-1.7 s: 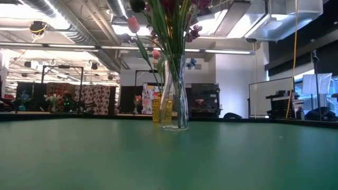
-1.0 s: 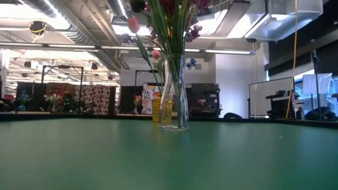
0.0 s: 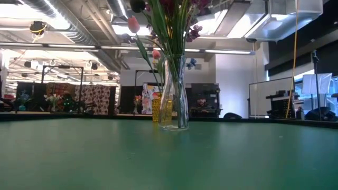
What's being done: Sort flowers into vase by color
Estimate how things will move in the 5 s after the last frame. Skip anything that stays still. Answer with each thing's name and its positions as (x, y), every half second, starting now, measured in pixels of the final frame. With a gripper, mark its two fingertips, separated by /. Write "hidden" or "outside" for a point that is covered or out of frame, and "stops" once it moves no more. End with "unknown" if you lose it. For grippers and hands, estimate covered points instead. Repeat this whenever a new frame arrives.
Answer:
blue artificial flower: hidden hidden hidden hidden hidden (187, 19) (189, 28) (185, 44) (182, 57) (182, 61) (183, 63)
robot's left gripper: outside outside outside outside outside outside (122, 15)/(124, 10) (123, 19)/(125, 14) stops
robot's right gripper: outside outside outside outside (176, 11)/(177, 12) (177, 33)/(177, 33) (171, 43)/(172, 44) (168, 56)/(169, 56) (166, 67)/(167, 67) (166, 67)/(169, 69) (178, 64)/(181, 68)

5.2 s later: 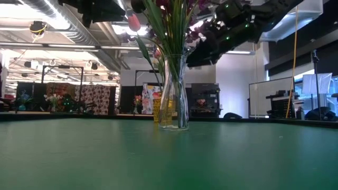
robot's left gripper: (123, 19)/(125, 14) (114, 11)/(115, 6) (102, 12)/(103, 6) (96, 22)/(96, 16) (91, 26)/(91, 20) (92, 35)/(92, 32) (93, 53)/(93, 51) (93, 54)/(93, 53) (92, 60)/(92, 59) stops
robot's right gripper: (184, 62)/(187, 67) (200, 50)/(202, 56) (217, 38)/(218, 46) (239, 35)/(237, 44) (253, 39)/(250, 48) (259, 51)/(255, 61) (259, 58)/(255, 66) (258, 61)/(257, 62) (257, 62)/(257, 62) (257, 66)/(257, 66) (256, 69)/(256, 70)

